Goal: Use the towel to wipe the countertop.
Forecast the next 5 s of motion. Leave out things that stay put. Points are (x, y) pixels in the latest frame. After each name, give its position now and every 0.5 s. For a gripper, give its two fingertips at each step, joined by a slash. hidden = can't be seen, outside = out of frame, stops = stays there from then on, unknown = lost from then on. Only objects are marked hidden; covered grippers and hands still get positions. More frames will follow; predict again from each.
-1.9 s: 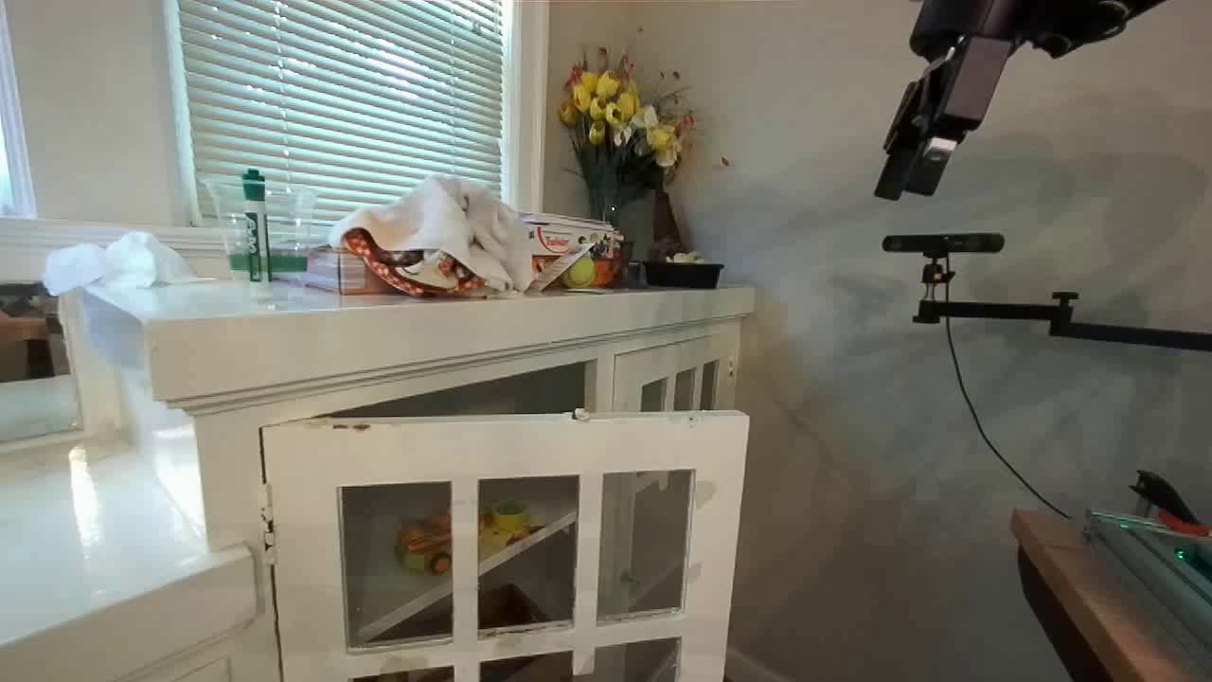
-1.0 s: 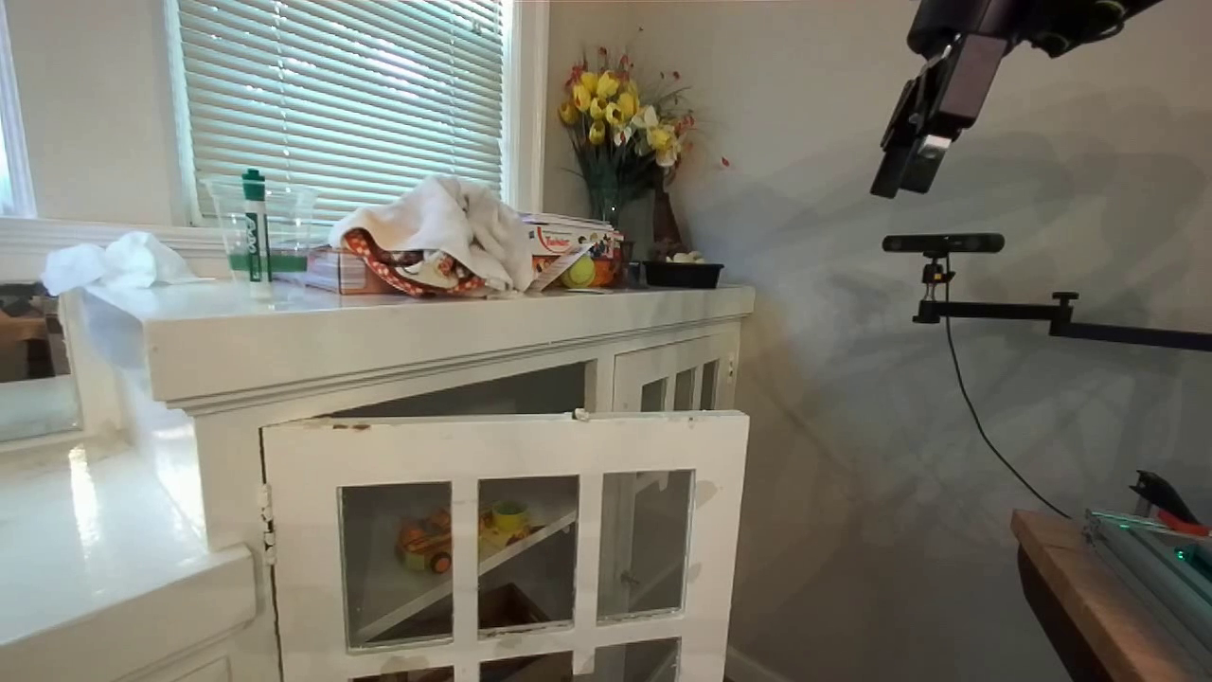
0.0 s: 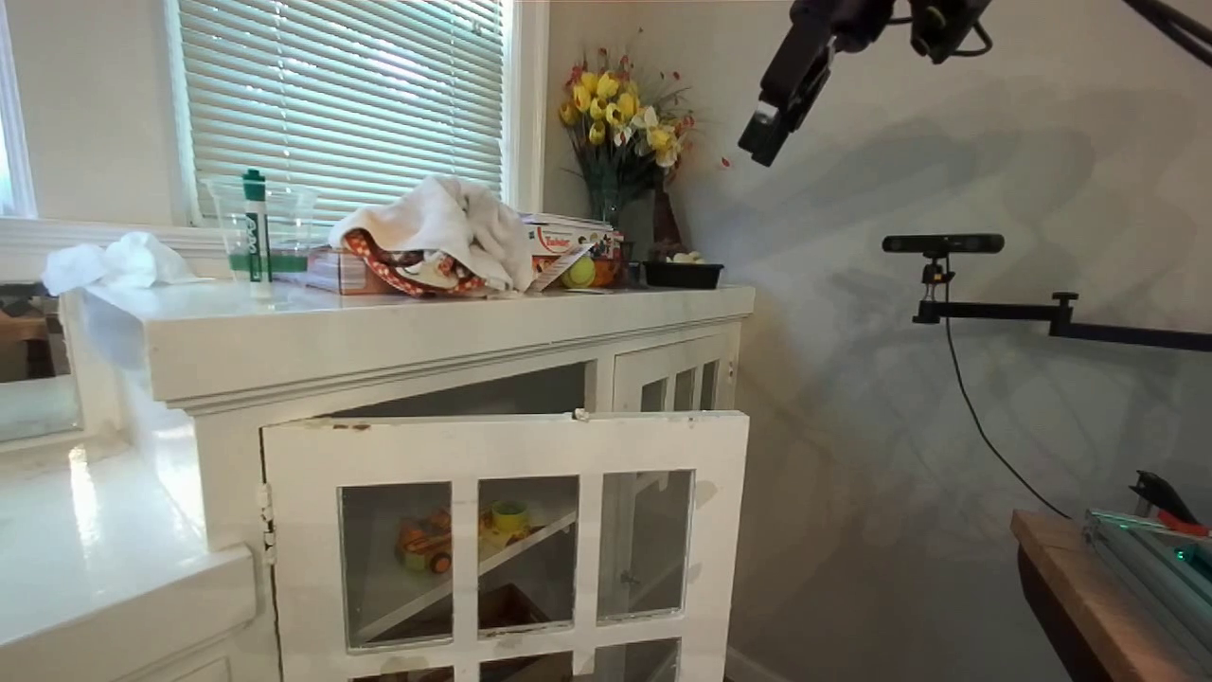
gripper: (761, 164)/(751, 153) (693, 148)/(666, 134) (623, 131)/(583, 115) (591, 131)/(548, 116) (591, 130)/(548, 115) (571, 132)/(527, 116) (520, 150)/(470, 137) (470, 167)/(416, 154) (461, 197)/(407, 191) (473, 229)/(422, 228) (461, 241)/(434, 241)

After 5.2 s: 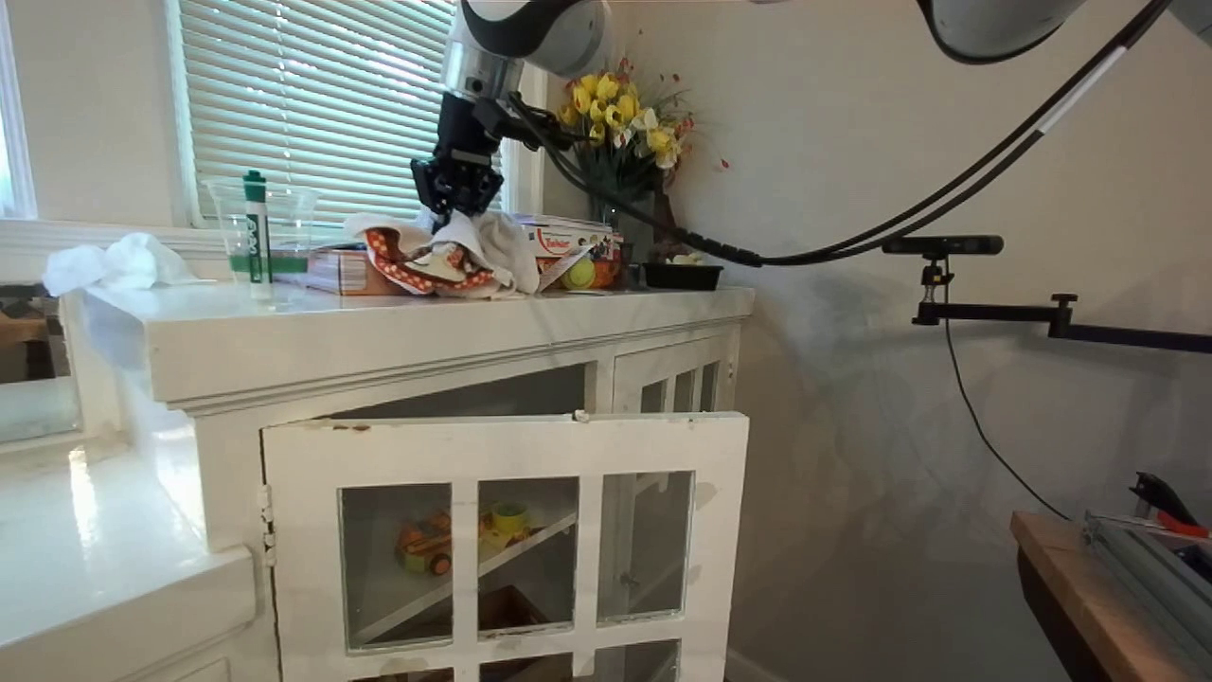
white towel with orange pattern: (451, 252) (446, 227) (447, 202) (504, 210) (532, 247) (525, 296) (531, 298) (551, 297) (580, 298) (516, 299) (506, 301)
gripper: (454, 240)/(438, 240) (446, 228)/(440, 228) (446, 133)/(440, 131) (520, 131)/(515, 130) (528, 190)/(522, 189) (490, 262)/(484, 262) (470, 285)/(464, 285) (512, 284)/(506, 284) (546, 283)/(540, 283) (466, 287)/(459, 286) (460, 287)/(453, 287)

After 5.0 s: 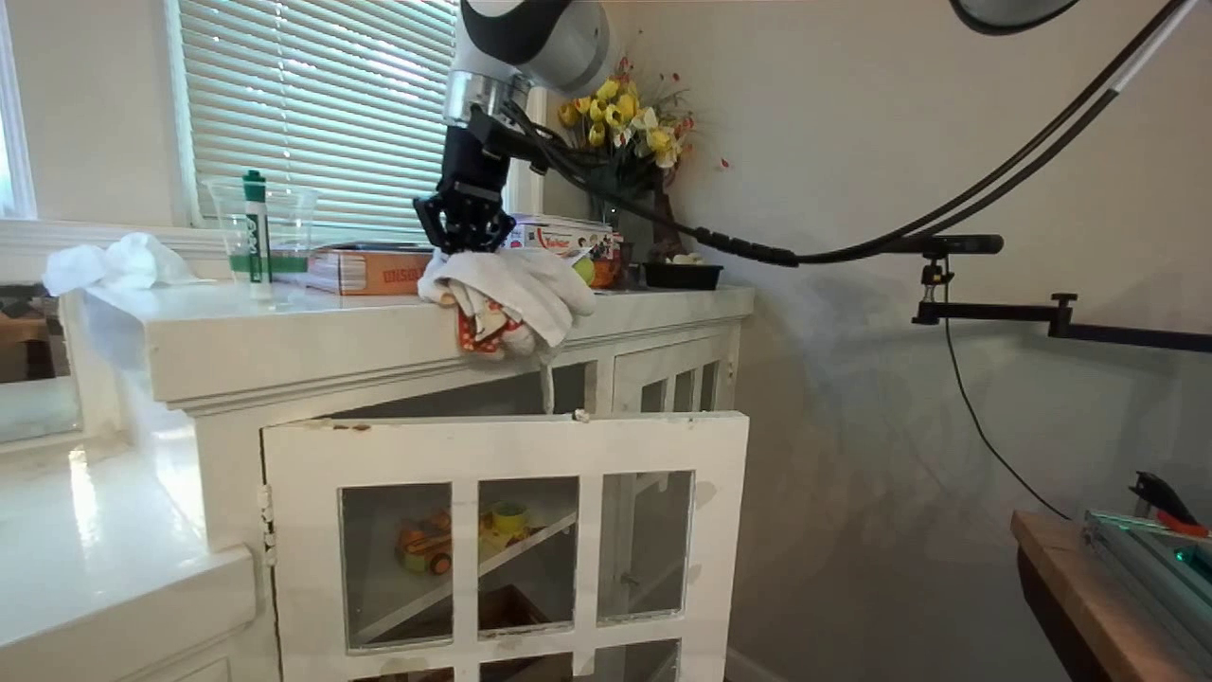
white towel with orange pattern: (506, 301) (548, 294) (512, 298) (487, 301) (546, 296) (505, 300) (465, 304) (512, 298) (502, 263) (422, 180) (387, 171)
gripper: (460, 287)/(453, 287) (520, 285)/(514, 285) (456, 287)/(449, 287) (428, 288)/(420, 287) (506, 285)/(500, 284) (466, 286)/(459, 286) (402, 289)/(394, 288) (477, 284)/(471, 284) (461, 225)/(455, 224) (400, 87)/(394, 85) (377, 51)/(371, 48)

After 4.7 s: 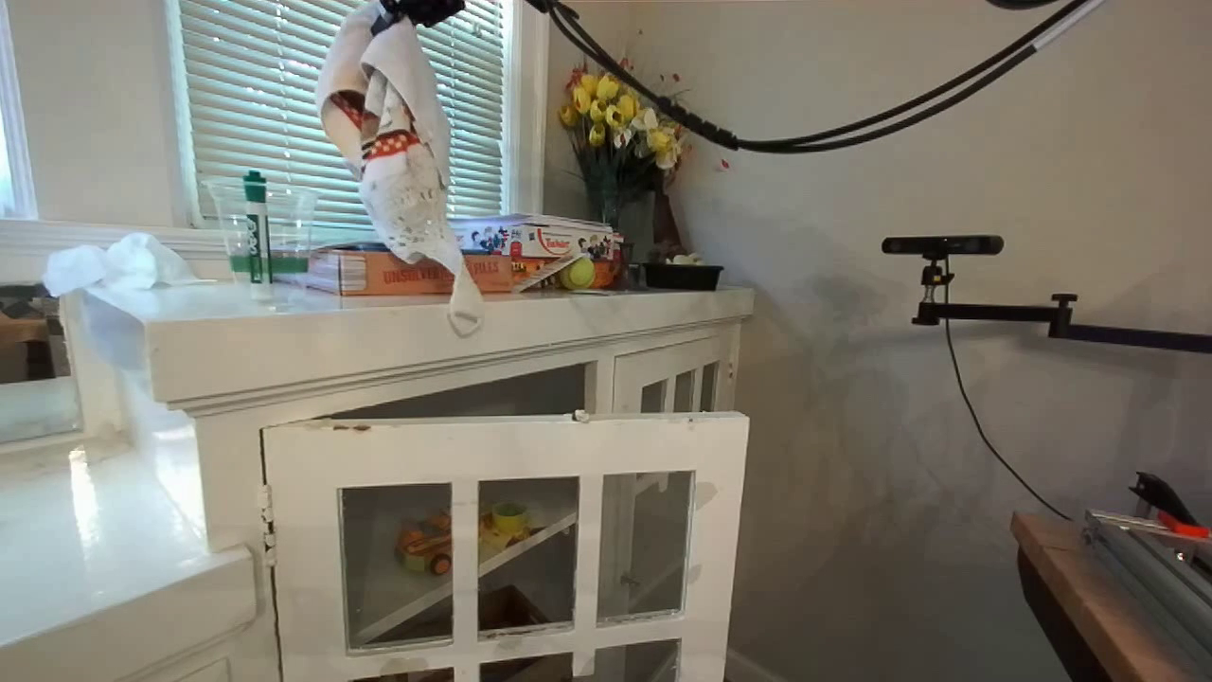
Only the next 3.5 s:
white towel with orange pattern: (392, 148) (386, 184) (408, 239) stops
gripper: (384, 38)/(378, 35) (388, 108)/(382, 107) (434, 216)/(428, 216) (449, 189)/(417, 184) (493, 102)/(432, 82) (554, 113)/(486, 98) (643, 152)/(591, 144) (739, 182)/(713, 176)

